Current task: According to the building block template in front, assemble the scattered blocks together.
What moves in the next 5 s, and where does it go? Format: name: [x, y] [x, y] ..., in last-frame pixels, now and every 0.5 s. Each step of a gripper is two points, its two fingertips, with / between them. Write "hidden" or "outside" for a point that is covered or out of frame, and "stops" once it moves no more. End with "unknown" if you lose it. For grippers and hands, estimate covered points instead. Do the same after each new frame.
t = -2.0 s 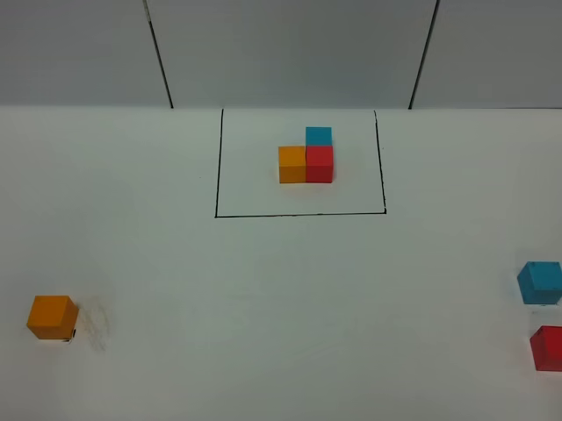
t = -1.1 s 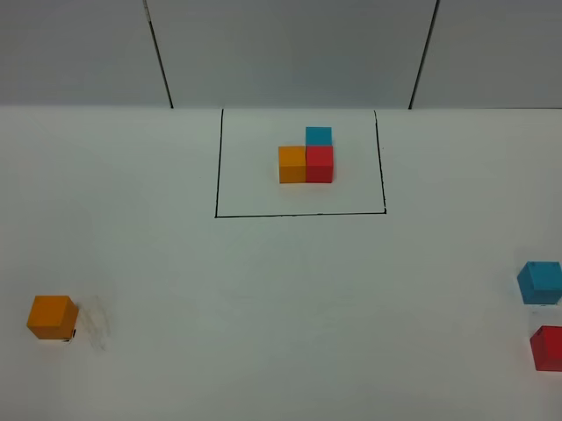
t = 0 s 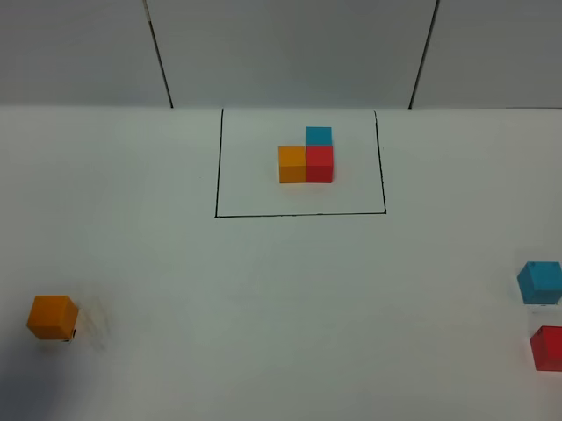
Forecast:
orange block: [53, 318] [53, 318] [53, 318] [53, 318] [53, 318] [53, 318] [53, 318] [53, 318] [53, 318] [55, 318] [63, 312]
left gripper: outside [21, 286]/[0, 286] [34, 293]/[0, 293] [68, 299]/[3, 300] [62, 310]/[0, 310] [71, 299]/[3, 300] [71, 302]/[3, 304] [72, 310]/[5, 311] [81, 329]/[18, 330] [78, 330]/[28, 329] [81, 328]/[38, 319]

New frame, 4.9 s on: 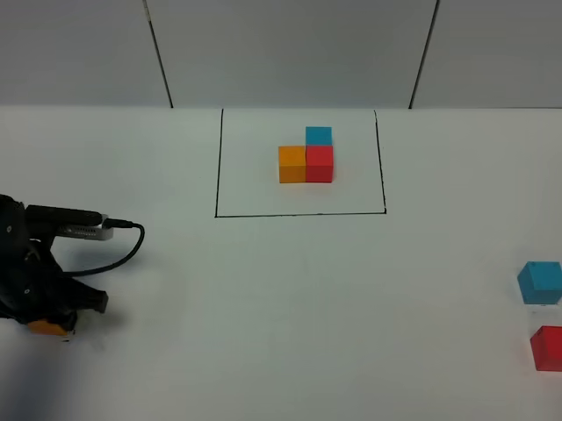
orange block: [50, 314] [129, 303] [208, 292] [253, 302] [272, 305] [290, 314] [293, 318] stops
left gripper: [69, 329]/[25, 322] [140, 322]/[111, 303] [211, 315]/[197, 285] [252, 326]/[250, 289] [270, 328]/[271, 291] [288, 336]/[290, 300] [291, 341]/[293, 303] [291, 348]/[294, 301] [273, 320]/[276, 257] [232, 244]/[230, 189] outside

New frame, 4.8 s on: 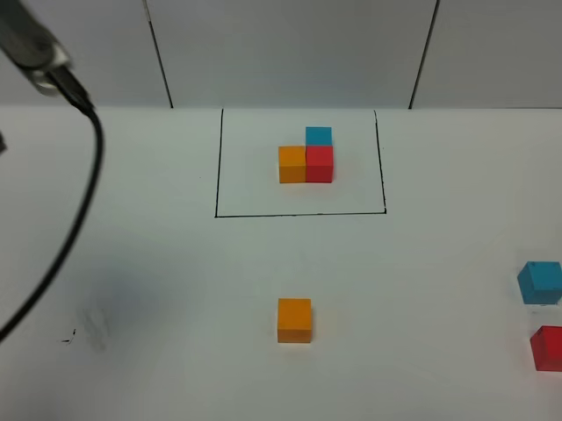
right gripper: outside outside outside outside outside outside outside outside outside [546, 332]/[560, 332] [536, 339]/[560, 339]

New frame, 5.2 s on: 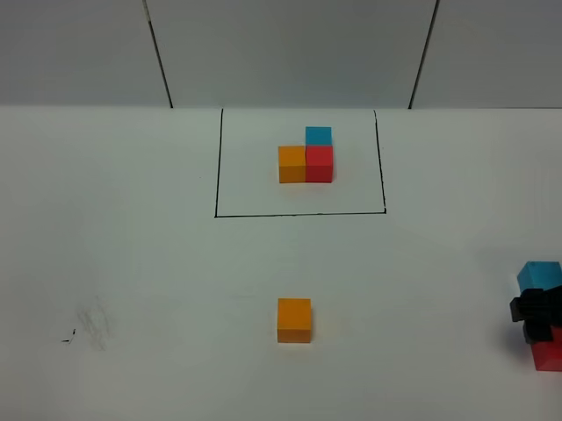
red block: [551, 348] [552, 349] [554, 349] [549, 346] [485, 323] [413, 313] [361, 309] [343, 313] [338, 315] [333, 318] [330, 320]
right gripper: [530, 343]/[560, 342] [535, 346]/[560, 345] [540, 350]/[560, 348] [536, 350]/[560, 342] [477, 336]/[497, 310] [408, 328]/[418, 295] [357, 324]/[362, 291] [340, 328]/[343, 295] [335, 330]/[338, 297] [331, 332]/[333, 299] [328, 335]/[330, 302]

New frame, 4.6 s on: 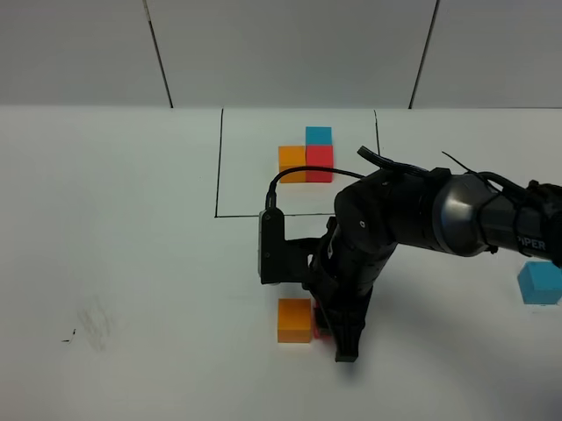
blue block: [541, 282] [541, 282] [541, 282] [541, 282] [541, 282] [541, 282] [541, 282] [541, 282] [541, 282] [544, 282] [537, 259]
right gripper: [329, 332]/[331, 300] [328, 336]/[330, 303] [327, 341]/[330, 298] [327, 347]/[330, 286] [420, 291]/[446, 259] [514, 236]/[560, 234] [515, 273]/[560, 270] [511, 284]/[560, 281] [511, 290]/[560, 287] [523, 289]/[560, 286] [521, 268]/[559, 264]

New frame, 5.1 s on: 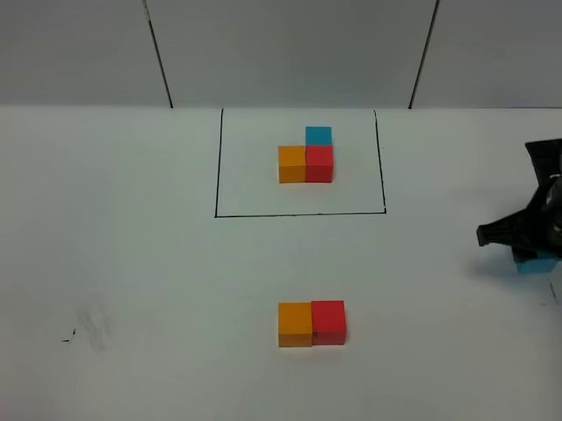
blue block: [535, 252] [428, 222] [384, 252] [345, 252] [338, 263] [333, 274] [328, 284] [328, 286] [328, 289] [326, 291] [323, 292]
right gripper: [518, 261]/[558, 257] [410, 228]/[450, 226] [364, 256]/[404, 255] [326, 257]/[365, 256] [320, 270]/[358, 269] [314, 284]/[353, 282] [310, 296]/[348, 294] [309, 298]/[347, 297] [308, 301]/[346, 299] [307, 303]/[345, 301] [301, 301]/[345, 298]

